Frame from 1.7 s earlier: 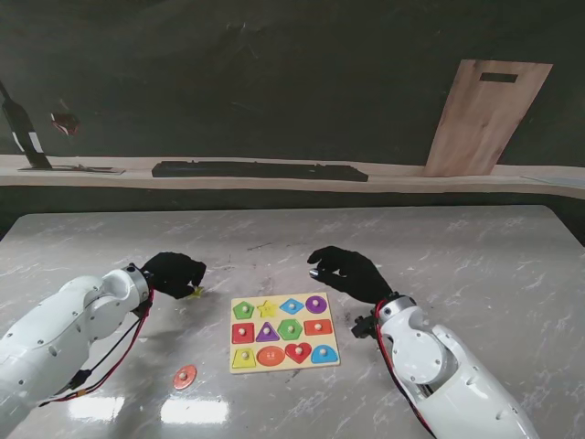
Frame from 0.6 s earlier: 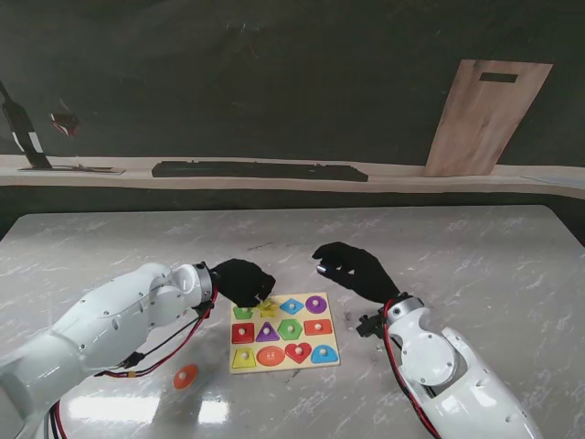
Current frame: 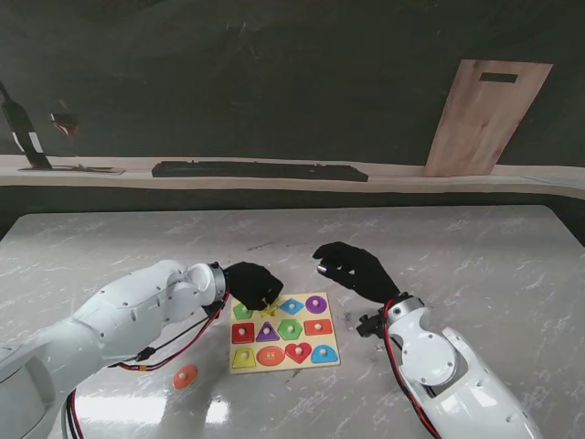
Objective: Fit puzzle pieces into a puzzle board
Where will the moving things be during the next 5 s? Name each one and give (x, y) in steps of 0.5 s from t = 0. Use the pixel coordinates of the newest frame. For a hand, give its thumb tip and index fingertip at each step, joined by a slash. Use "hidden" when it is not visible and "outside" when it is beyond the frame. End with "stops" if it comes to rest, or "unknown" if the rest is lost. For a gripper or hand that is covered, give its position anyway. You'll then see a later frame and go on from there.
left hand: (265, 306)/(271, 303) (266, 308)/(271, 303) (267, 308)/(272, 303) (267, 309)/(272, 304) (266, 310)/(271, 305) (269, 312)/(271, 303) (274, 304)/(274, 290) (270, 295)/(270, 275) (242, 289)/(243, 263) (215, 332)/(209, 312) (191, 369)/(176, 358)

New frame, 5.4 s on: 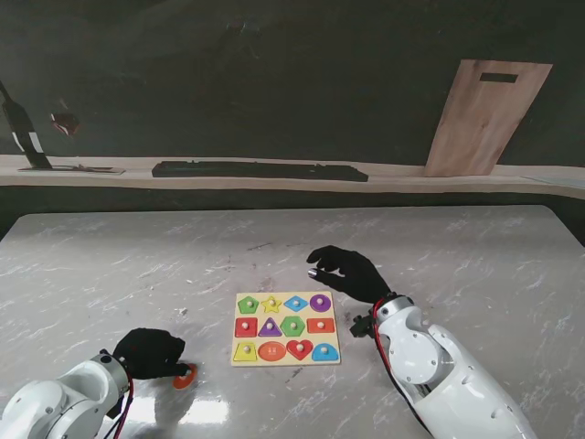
orange oval puzzle piece: (185, 377) (185, 377) (185, 377) (186, 377) (186, 377) (187, 374) (189, 367) (205, 358) (231, 348) (258, 338) (268, 343)
left hand: (189, 371)/(177, 361) (188, 377)/(181, 366) (189, 378)/(183, 368) (189, 380)/(185, 370) (187, 380)/(185, 370) (186, 376)/(187, 367) (187, 369)/(191, 360) (203, 359)/(207, 351) (228, 349)/(233, 341) (254, 339)/(260, 332) (265, 344)/(270, 336)
right hand: (309, 273)/(307, 261) (309, 273)/(307, 262) (309, 272)/(307, 261) (310, 272)/(307, 261) (310, 272)/(308, 261) (310, 272)/(308, 261) (311, 271)/(308, 261) (313, 269)/(310, 259) (316, 267)/(312, 257) (319, 265)/(315, 254) (321, 264)/(316, 253)

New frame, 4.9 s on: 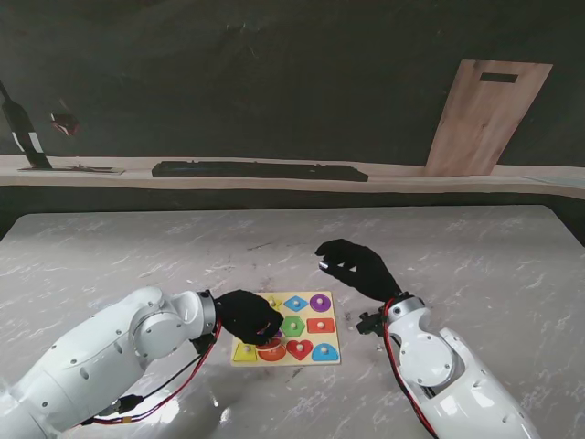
left hand: (264, 343)/(270, 336) (267, 346)/(273, 339) (269, 348)/(275, 341) (270, 352)/(273, 342) (271, 356)/(272, 343) (272, 354)/(273, 342) (273, 349)/(275, 340) (279, 348)/(273, 334) (282, 306)/(282, 283) (269, 282)/(268, 252) (251, 294)/(250, 254)
right hand: (321, 264)/(315, 253) (322, 264)/(317, 253) (322, 263)/(317, 252) (323, 263)/(318, 252) (323, 263)/(318, 252) (324, 262)/(320, 252) (324, 262)/(320, 252) (324, 262)/(320, 252) (325, 263)/(321, 252) (332, 273)/(326, 249) (341, 286)/(333, 248)

